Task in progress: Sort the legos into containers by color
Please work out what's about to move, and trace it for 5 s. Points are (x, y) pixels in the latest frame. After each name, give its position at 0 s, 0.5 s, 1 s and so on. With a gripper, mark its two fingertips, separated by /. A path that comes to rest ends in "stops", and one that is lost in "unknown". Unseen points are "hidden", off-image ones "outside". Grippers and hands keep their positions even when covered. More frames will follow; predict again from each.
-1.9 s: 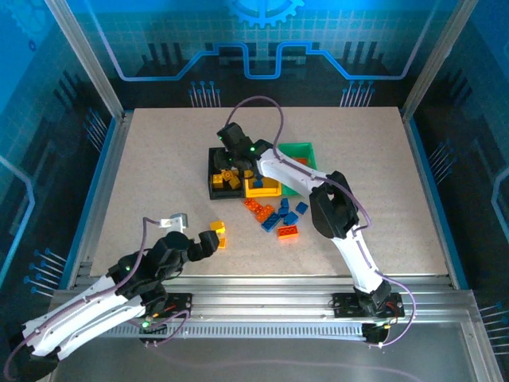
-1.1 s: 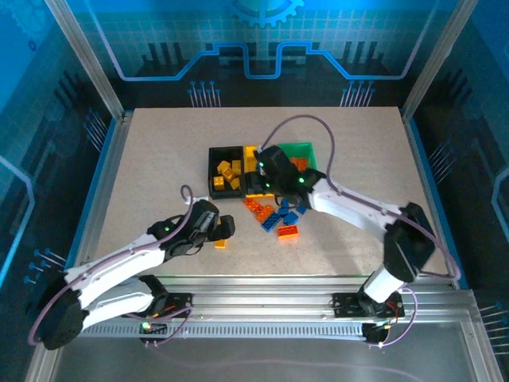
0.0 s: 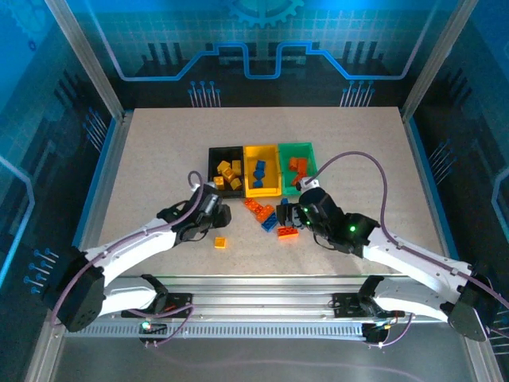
long orange lego brick: (288, 232) (288, 232) (288, 232) (288, 232) hidden hidden (295, 182) (292, 176) (288, 170) stops
robot's left gripper: (215, 214)/(225, 212) (220, 168)/(230, 165) (217, 161)/(238, 155) (229, 176)/(255, 172) (210, 219)/(235, 214) (202, 229)/(227, 222) (201, 231)/(226, 224) (199, 232)/(223, 225) (198, 233)/(222, 226) stops
robot's right gripper: (281, 207)/(302, 203) (284, 210)/(305, 208) (284, 220)/(308, 219) (279, 234)/(306, 231) (276, 233)/(299, 229) (278, 227)/(295, 224) (289, 162)/(306, 164) (286, 157)/(309, 162) (285, 198)/(310, 201) (284, 213)/(306, 216) (296, 222)/(315, 226)

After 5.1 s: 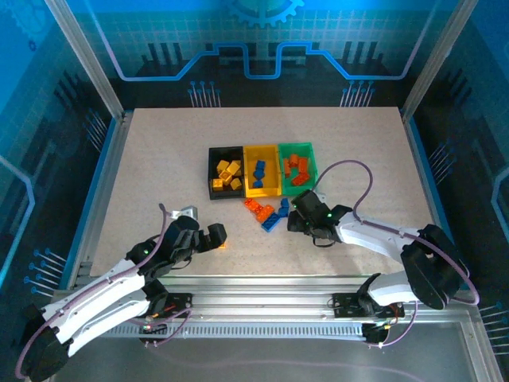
yellow lego brick: (220, 243) (220, 243) (220, 243) (220, 243) (220, 243) hidden hidden hidden hidden hidden (224, 175)
robot's left gripper: (197, 237)/(222, 230) (197, 237)/(221, 230) (197, 239)/(221, 231) (198, 240)/(221, 232) (197, 240)/(220, 232) (204, 241)/(228, 240) (214, 240)/(229, 243) (218, 239)/(227, 241) (220, 173)/(231, 172) (215, 160)/(232, 159) (216, 157)/(244, 153)
robot's right gripper: (295, 222)/(317, 225) (293, 220)/(307, 221) (293, 218)/(302, 217) (249, 166)/(259, 165) (253, 157)/(272, 156) (260, 173)/(281, 172) (278, 184)/(299, 184) (282, 183)/(303, 184) (287, 191)/(307, 192) (290, 200)/(312, 201) (295, 208)/(317, 211)

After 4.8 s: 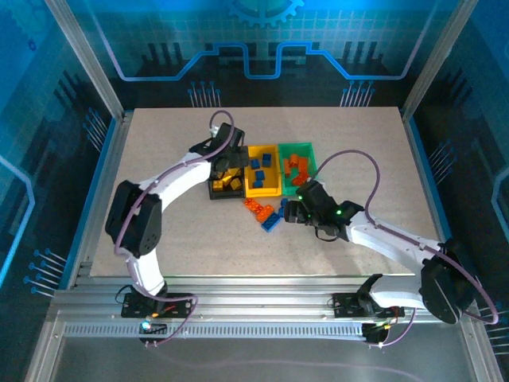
square blue lego brick: hidden hidden (301, 208) hidden hidden (261, 173) stops
long blue lego brick: (270, 222) (270, 222) (270, 222) (270, 222) (270, 222) (270, 222) (270, 222) (270, 222) (271, 237) (270, 245) (279, 247)
long orange lego brick: (265, 213) (265, 213) (265, 213) (265, 213) (265, 213) (265, 213) (265, 213) (265, 213) (260, 237) (257, 247) (257, 248)
robot's left gripper: (213, 159)/(240, 156) (222, 189)/(249, 187) (207, 222)/(232, 217) (204, 226)/(228, 221) (202, 230)/(227, 224) (201, 233)/(225, 227) (201, 233)/(225, 227) (203, 236)/(227, 230) (202, 236)/(226, 231) (206, 237)/(231, 233) (209, 235)/(233, 232)
robot's right gripper: (291, 209)/(316, 211) (296, 203)/(316, 207) (296, 201)/(311, 205) (307, 211)/(316, 213) (264, 175)/(274, 174) (252, 162)/(271, 161) (262, 189)/(288, 186) (270, 203)/(294, 204) (265, 220)/(283, 219) (262, 239)/(285, 236) (277, 242)/(296, 240)

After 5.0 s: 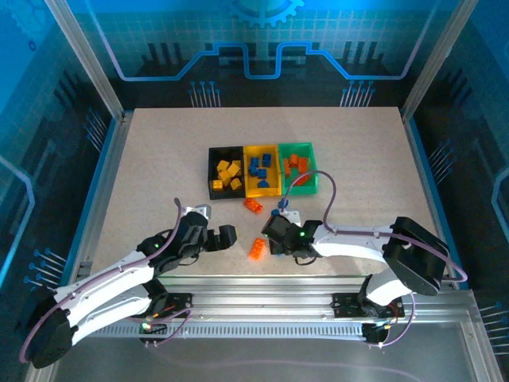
long blue lego brick: (279, 247) (284, 247) (289, 246) (282, 213) (274, 180) (272, 173) (272, 173) (272, 173) hidden hidden hidden
long orange lego brick: (257, 248) (257, 248) (257, 248) (257, 248) (257, 248) hidden hidden hidden (285, 177) (299, 164) (298, 172)
robot's left gripper: (209, 235)/(233, 232) (209, 235)/(233, 231) (209, 235)/(233, 232) (209, 235)/(233, 232) (215, 236)/(239, 235) (241, 237)/(262, 243) (250, 247)/(262, 253) (254, 236)/(262, 239) (288, 172)/(297, 174) (296, 159)/(308, 160) (283, 153)/(309, 155)
robot's right gripper: (277, 242)/(296, 240) (277, 239)/(301, 237) (287, 238)/(296, 238) (264, 180)/(273, 180) (254, 164)/(271, 163) (279, 174)/(301, 175) (299, 189)/(322, 192) (306, 195)/(330, 199) (313, 202)/(337, 207) (316, 208)/(340, 213) (304, 211)/(328, 215)

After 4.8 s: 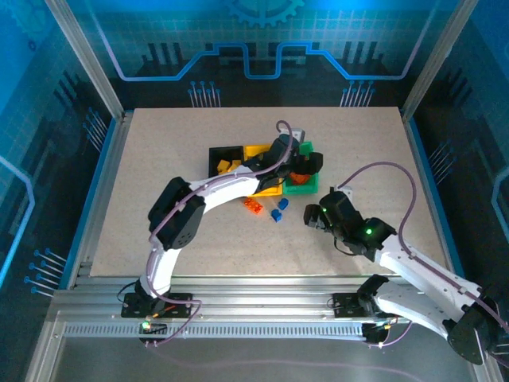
small blue lego brick: (276, 215) (276, 215) (276, 215) hidden hidden hidden (259, 174) (257, 179) stops
robot's left gripper: (293, 155)/(317, 157) (254, 173)/(277, 175) (218, 218)/(238, 217) (213, 223)/(234, 221) stops
robot's right gripper: (311, 210)/(336, 215) (286, 215)/(310, 216) (269, 209)/(289, 209) (273, 212)/(282, 212) (275, 201)/(282, 201) (293, 166)/(299, 167) (269, 158)/(279, 158) (265, 172)/(286, 171) (273, 209)/(294, 209) (280, 203)/(291, 203) (285, 209)/(293, 209)

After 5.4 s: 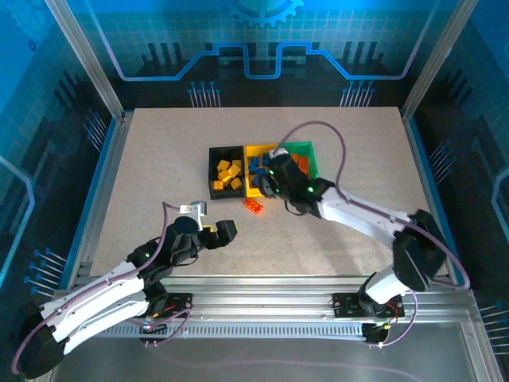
long orange lego brick: (253, 205) (253, 205) (253, 205) (253, 205) (253, 205) hidden (275, 195) (291, 170) (290, 172) (290, 175) (290, 177)
robot's left gripper: (212, 227)/(234, 224) (211, 226)/(233, 223) (210, 227)/(231, 224) (208, 229)/(229, 226) (207, 229)/(229, 226) (207, 229)/(229, 226) (208, 229)/(230, 226) (208, 230)/(230, 226) (208, 230)/(229, 226) (195, 205)/(222, 202) (154, 178)/(182, 171)
robot's right gripper: (264, 180)/(273, 179) (256, 166)/(272, 165) (247, 187)/(269, 181) (248, 215)/(268, 208) (246, 209)/(262, 202) (253, 213)/(261, 210) (276, 201)/(285, 199) (292, 172)/(300, 172) (283, 169)/(303, 170) (289, 173)/(318, 174) (309, 186)/(338, 191)

